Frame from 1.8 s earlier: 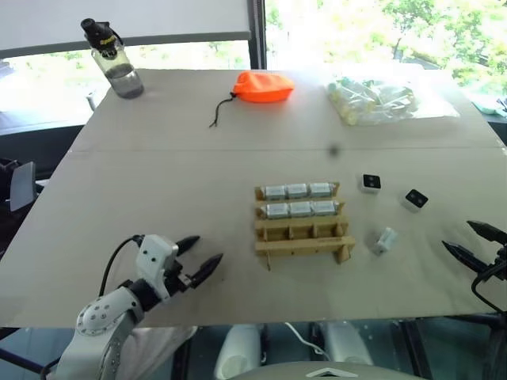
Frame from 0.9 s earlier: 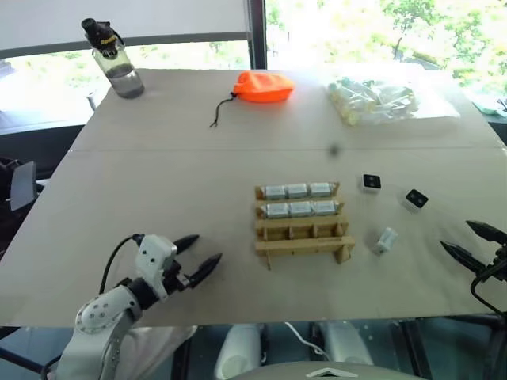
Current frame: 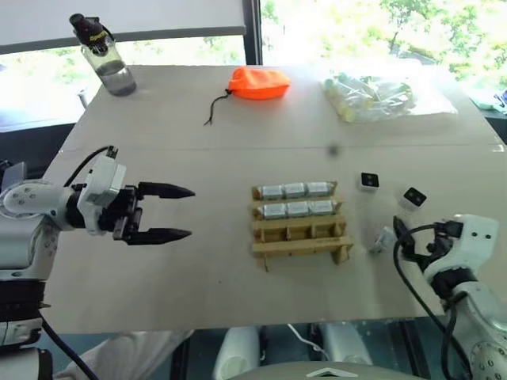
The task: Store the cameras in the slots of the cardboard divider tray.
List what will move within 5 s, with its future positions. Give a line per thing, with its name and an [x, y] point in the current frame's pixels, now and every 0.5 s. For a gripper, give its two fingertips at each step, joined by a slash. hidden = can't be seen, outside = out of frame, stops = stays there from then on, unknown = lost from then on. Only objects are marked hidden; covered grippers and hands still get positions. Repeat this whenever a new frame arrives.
small silver camera: [386, 239] [386, 239] [385, 239] [383, 237] [345, 192] [281, 206] [273, 219] [274, 228] [274, 233] stops
left gripper: [196, 194]/[192, 233] [193, 196]/[187, 237] [191, 198]/[183, 240] [189, 198]/[179, 242] [189, 199]/[179, 243] [181, 199]/[173, 245] [180, 199]/[172, 246] [180, 199]/[172, 245] [181, 197]/[174, 243] [189, 193]/[180, 239] [200, 190]/[191, 236]
right gripper: [432, 224]/[395, 216] [413, 227]/[377, 223] [397, 230]/[365, 229] [391, 231]/[375, 231] [346, 184]/[330, 195] [281, 195]/[276, 215] [268, 207]/[266, 228] [270, 215]/[268, 236] [277, 202]/[276, 232] [336, 175]/[325, 209] [419, 179]/[396, 201]

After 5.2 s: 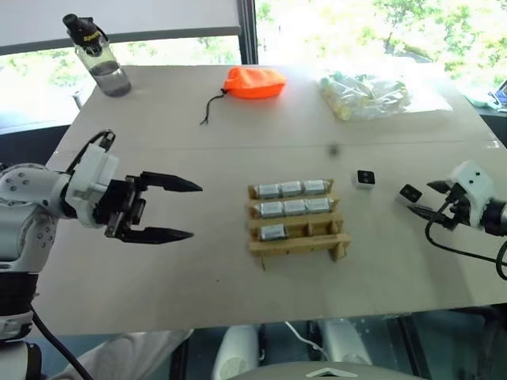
black-faced silver camera: [410, 196] [410, 196] [407, 194] [365, 173] [331, 180] [312, 188] [298, 196] [298, 196] [300, 196] [300, 201] [298, 212]
left gripper: [203, 189]/[194, 234] [196, 180]/[195, 223] [198, 180]/[196, 223] [241, 158]/[250, 189] [270, 163]/[282, 191] [284, 173]/[298, 198] [296, 183]/[311, 204] [294, 188]/[306, 207] [298, 190]/[306, 201] [298, 195]/[306, 207] [296, 205]/[302, 219]
right gripper: [426, 184]/[406, 206] [415, 188]/[402, 208] [410, 188]/[398, 203] [364, 159]/[359, 185] [328, 166]/[328, 189] [310, 179]/[312, 198] [294, 189]/[298, 205] [292, 186]/[295, 200] [294, 184]/[297, 202] [346, 184]/[345, 224] [411, 216]/[408, 262]

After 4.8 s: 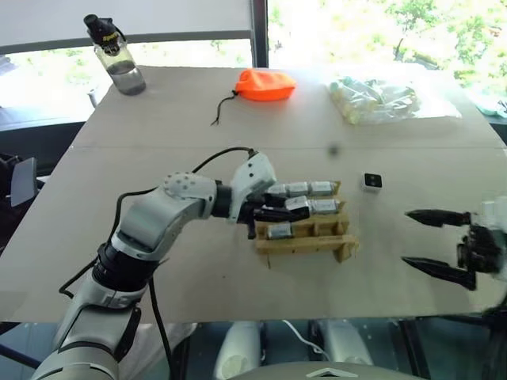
black-faced silver camera: [297, 209] [300, 217] [303, 225] [305, 230] [305, 230] [305, 230] [302, 230] stops
black-faced silver camera: [372, 183] [372, 183] [372, 183] [372, 183] [372, 183] [372, 183] [372, 183] [369, 176] [333, 180] [292, 192] [289, 192]
left gripper: [295, 203]/[302, 215] [297, 210]/[303, 224] [300, 217]/[304, 233] [297, 211]/[303, 236] [275, 176]/[285, 207] [253, 140]/[266, 178] [252, 140]/[265, 180] [266, 143]/[279, 177] [281, 158]/[289, 187] [286, 170]/[286, 200] [285, 178]/[287, 197]
right gripper: [405, 213]/[402, 258] [419, 220]/[417, 267] [433, 227]/[433, 275] [436, 227]/[433, 271] [411, 204]/[394, 225] [385, 181]/[354, 180] [381, 182]/[358, 183] [377, 168]/[361, 182] [335, 170]/[329, 189] [289, 184]/[292, 198] [286, 184]/[290, 198]

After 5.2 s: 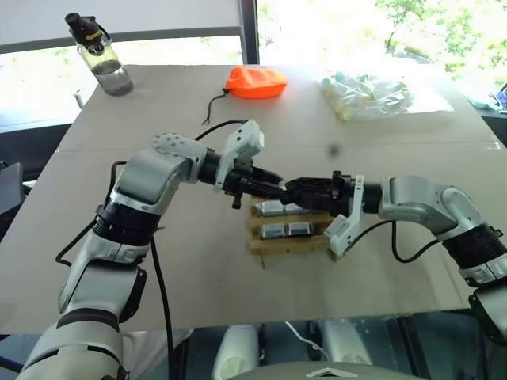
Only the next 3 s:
black-faced silver camera: [288, 192] [289, 194] [310, 200] [330, 211] [331, 224] [330, 226] [329, 228]
left gripper: [284, 180]/[287, 196] [285, 184]/[288, 198] [305, 188]/[312, 204] [324, 203]/[332, 218] [326, 218]/[334, 232] [321, 192]/[330, 215] [315, 166]/[326, 198]
right gripper: [285, 184]/[289, 199] [285, 168]/[294, 201] [386, 189]/[374, 236] [433, 227]/[433, 270] [439, 232]/[440, 276] [438, 230]/[439, 274] [438, 228]/[438, 272]

